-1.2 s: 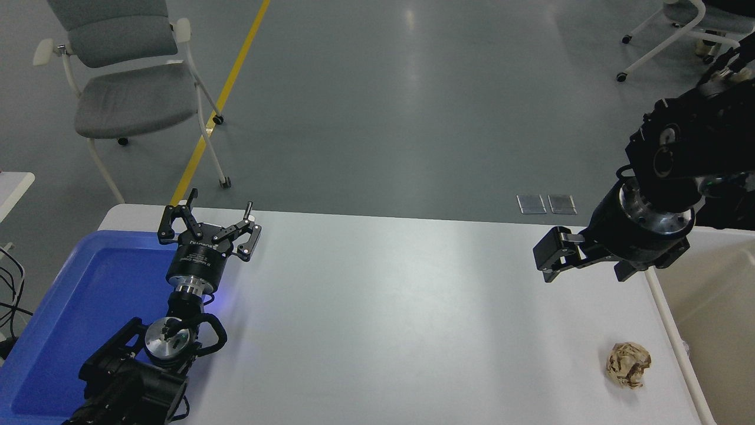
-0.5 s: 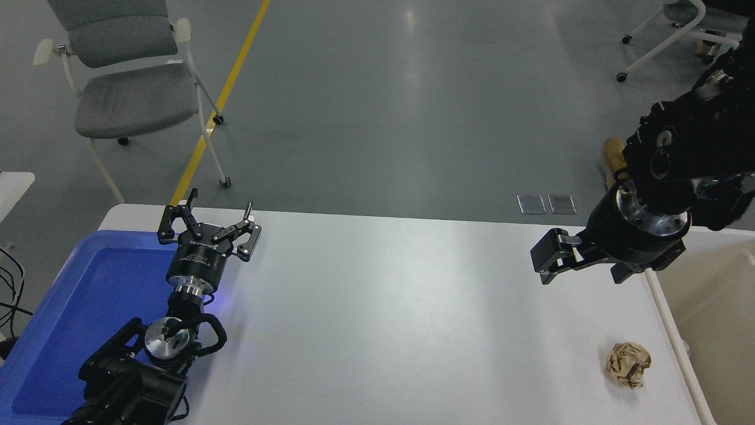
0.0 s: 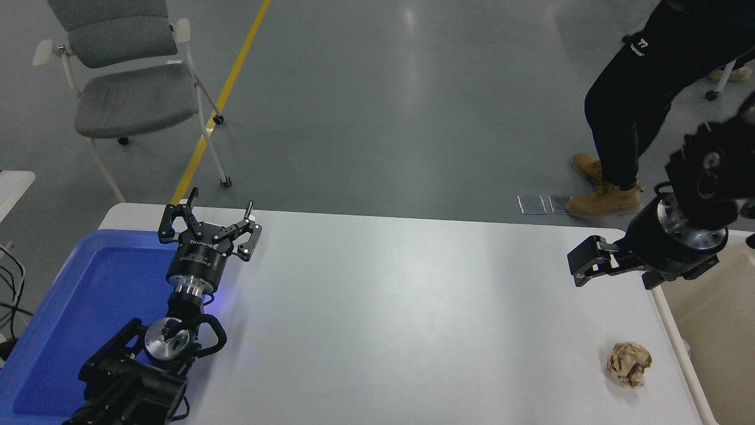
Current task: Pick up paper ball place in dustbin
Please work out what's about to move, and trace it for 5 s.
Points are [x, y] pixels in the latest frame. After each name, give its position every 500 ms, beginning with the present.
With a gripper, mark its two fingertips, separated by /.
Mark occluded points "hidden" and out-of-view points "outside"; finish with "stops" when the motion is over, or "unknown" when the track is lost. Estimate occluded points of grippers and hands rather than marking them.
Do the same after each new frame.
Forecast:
crumpled brown paper ball: [629, 364] [629, 364] [629, 364] [629, 364] [629, 366] [626, 368] [642, 340] [678, 289] [730, 227] [754, 205] hidden
robot's right gripper: [580, 279]/[644, 282] [600, 320]/[657, 321] [612, 347]/[665, 345] [617, 359]/[669, 360] [620, 362]/[659, 364] [630, 365]/[631, 365] [646, 340]/[648, 340] [688, 289]/[693, 289] [735, 221]/[740, 222] outside outside

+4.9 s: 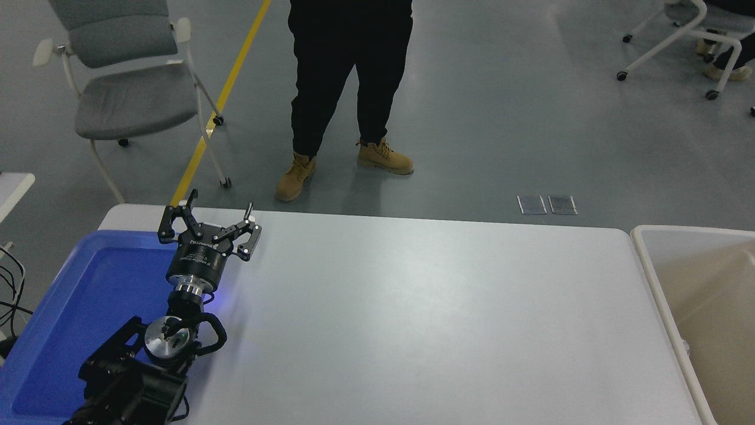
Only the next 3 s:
robot's right gripper: outside outside outside outside outside [743, 246]/[736, 292] [640, 170]/[618, 212]

